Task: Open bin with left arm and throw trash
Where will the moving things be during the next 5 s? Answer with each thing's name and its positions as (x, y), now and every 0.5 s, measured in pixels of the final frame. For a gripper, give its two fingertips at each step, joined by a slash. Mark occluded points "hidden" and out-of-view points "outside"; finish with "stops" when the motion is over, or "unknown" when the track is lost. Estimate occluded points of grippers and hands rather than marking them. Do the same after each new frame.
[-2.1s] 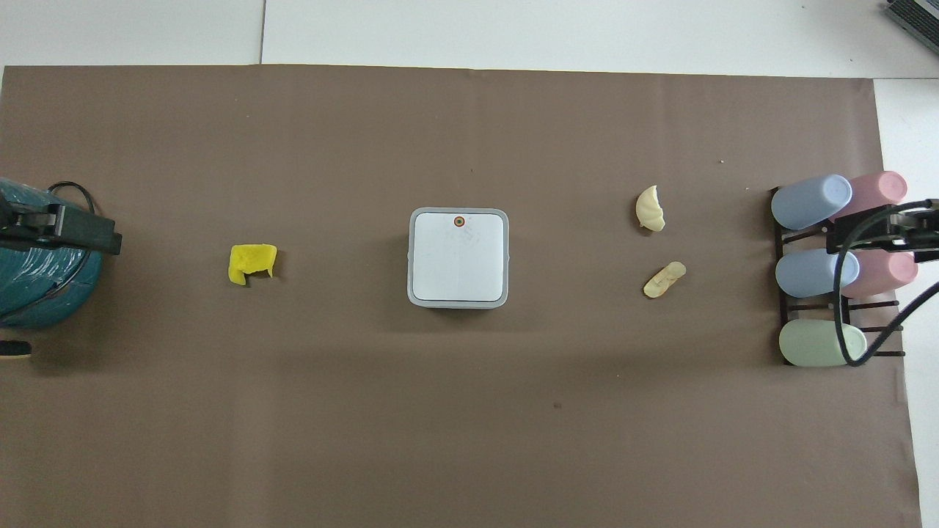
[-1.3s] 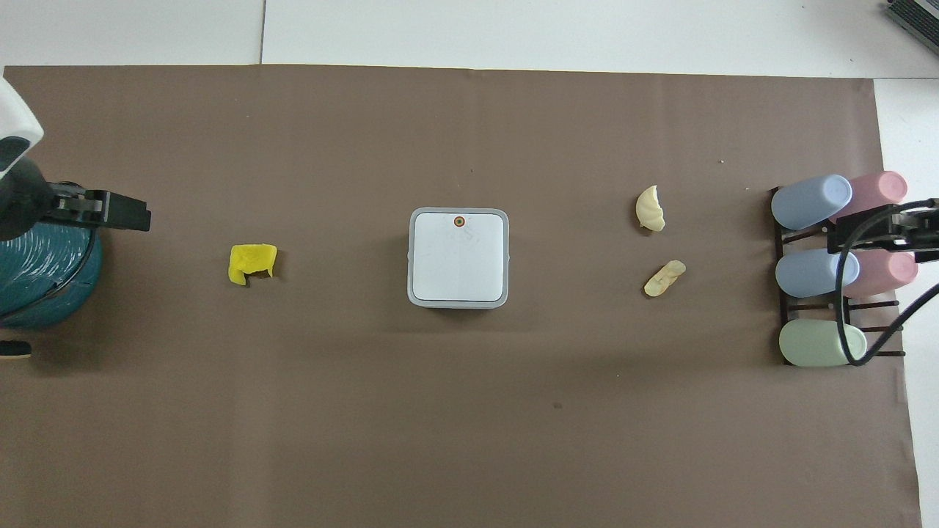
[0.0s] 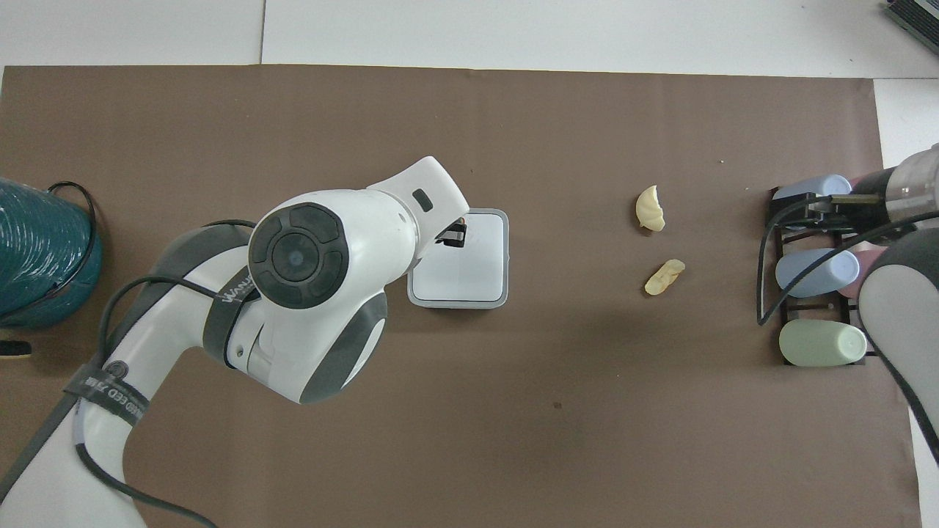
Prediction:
white bin lid: (458, 257) (458, 257) (458, 257) (458, 262) (458, 287) stops
pale crescent-shaped peel: (648, 208) (648, 208) (648, 208) (650, 207) (651, 200) (625, 195) hidden hidden hidden (483, 257) (483, 257)
robot's left gripper: (431, 220)/(430, 220) (447, 222)/(446, 222) (454, 227)/(453, 227) (431, 264)/(431, 264) (379, 297)/(378, 297) (315, 273)/(307, 272) (284, 256)/(227, 253) (262, 257)/(206, 252) (282, 257)/(232, 253) (268, 260)/(251, 259) (269, 235)/(266, 234)
robot's right gripper: (839, 224)/(769, 219) (731, 206)/(674, 207) (672, 204)/(623, 207) (651, 206)/(637, 207) (657, 190)/(651, 189) (581, 192)/(576, 190) (477, 228)/(472, 226) (466, 244)/(451, 238) (482, 249)/(439, 233) (533, 219)/(475, 198) (689, 219)/(629, 214)

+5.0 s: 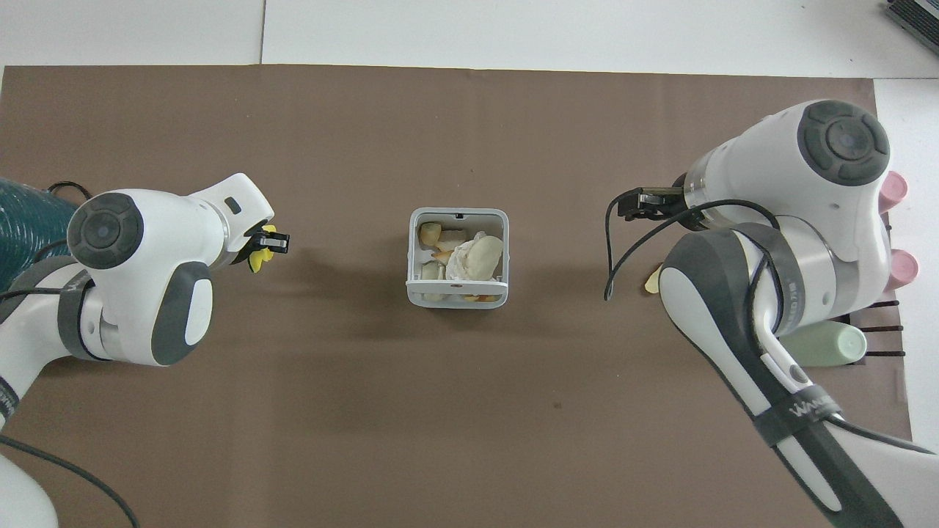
yellow scrap: (261, 251) (343, 228) (443, 252) (436, 265) stops
oblong tan peel: (665, 279) (665, 279) (665, 279) (668, 276) (672, 271) (664, 260) (613, 236) (516, 228) (448, 235) stops
robot's left gripper: (266, 238)/(264, 238) (355, 208)/(352, 207) (451, 235)/(435, 233) (470, 240)/(412, 236) (384, 237)/(325, 236) (295, 235)/(233, 230) (185, 215)/(108, 207) (133, 208)/(49, 201) (122, 226)/(38, 222) (119, 230)/(35, 225) (116, 231)/(30, 226)
robot's right gripper: (684, 216)/(624, 210) (706, 273)/(653, 267) (702, 289)/(657, 281) (684, 286)/(662, 281) (672, 277)/(670, 277) (656, 251)/(654, 250) (542, 229)/(540, 228) (455, 242)/(454, 240) (471, 264)/(449, 238) (485, 257)/(447, 212) (620, 190)/(562, 162)

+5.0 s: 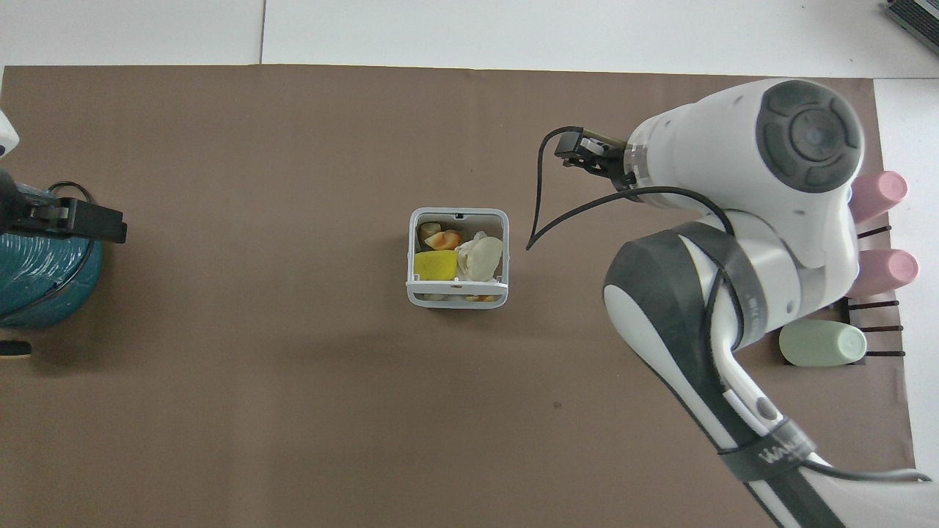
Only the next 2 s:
robot's right gripper: (635, 186)/(576, 160) (783, 192)/(709, 181) (936, 242)/(851, 233) (923, 249)/(840, 243) (924, 263)/(840, 257)

